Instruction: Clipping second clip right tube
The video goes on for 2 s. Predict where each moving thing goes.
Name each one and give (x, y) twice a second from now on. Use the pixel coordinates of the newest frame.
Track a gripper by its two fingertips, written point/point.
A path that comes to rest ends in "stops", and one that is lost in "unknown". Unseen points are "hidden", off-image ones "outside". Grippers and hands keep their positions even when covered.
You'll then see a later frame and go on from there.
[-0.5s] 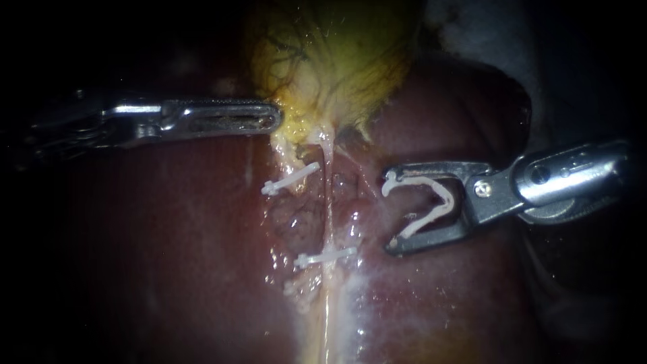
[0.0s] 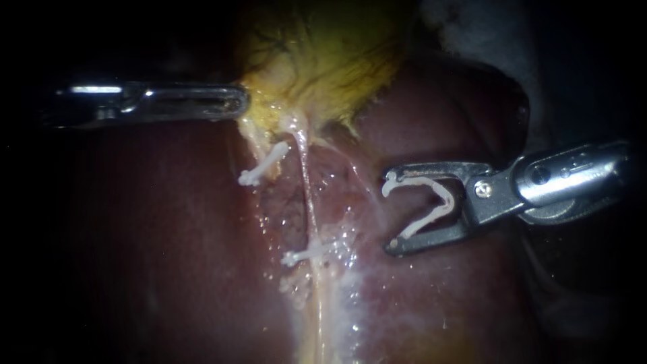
white surgical clip: (418, 208) (383, 214) (348, 219) (327, 230) (306, 241)
right gripper: (385, 174)/(387, 251) (354, 184)/(352, 252) (322, 193)/(316, 254) (298, 213)/(297, 265) (273, 232)/(278, 277)

